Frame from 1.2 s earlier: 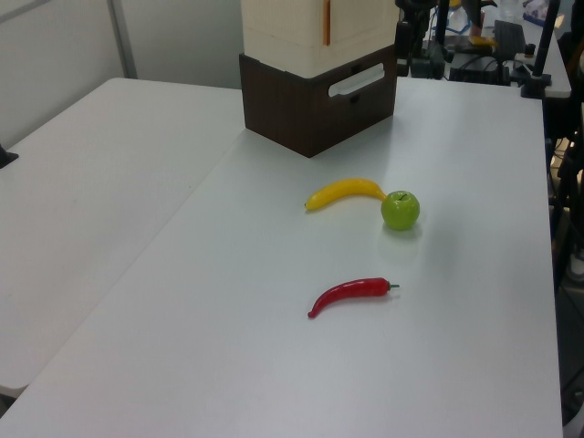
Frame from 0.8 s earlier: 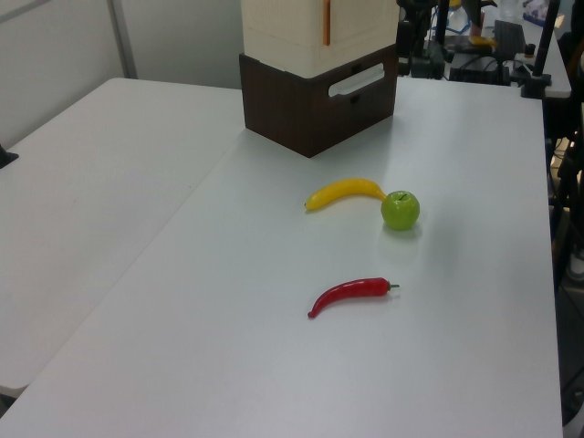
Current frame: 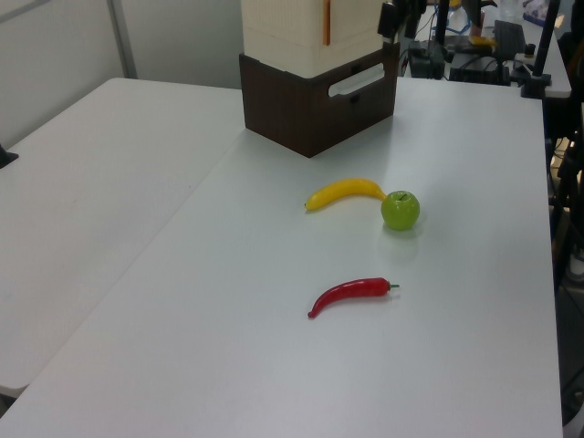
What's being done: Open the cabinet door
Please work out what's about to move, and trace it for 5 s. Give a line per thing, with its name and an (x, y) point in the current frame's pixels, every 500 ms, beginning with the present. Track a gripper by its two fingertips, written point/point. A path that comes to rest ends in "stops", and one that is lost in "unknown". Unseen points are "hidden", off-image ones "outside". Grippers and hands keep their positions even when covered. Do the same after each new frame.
gripper: (408, 39)/(387, 54) (387, 28)/(361, 41) (364, 22)/(337, 31) (344, 22)/(319, 30) (336, 26)/(319, 31) (330, 28)/(323, 30) (330, 28)/(326, 29) (337, 30)/(332, 32) (349, 31)/(336, 36) (365, 4)/(338, 14) outside

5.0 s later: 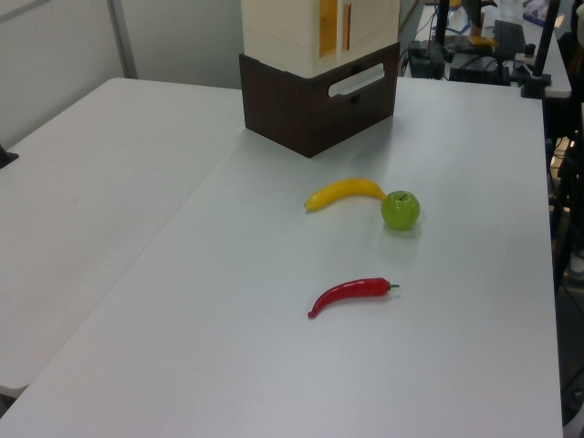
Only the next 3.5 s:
cream cabinet door with orange handle: (368, 20) (369, 21) (380, 22) (400, 23) (415, 22) (426, 21) (434, 20) (440, 18)
gripper: outside outside outside/(327, 2) outside/(354, 9) (403, 9)/(378, 24) outside/(415, 12) (444, 3)/(425, 17) outside/(447, 7)

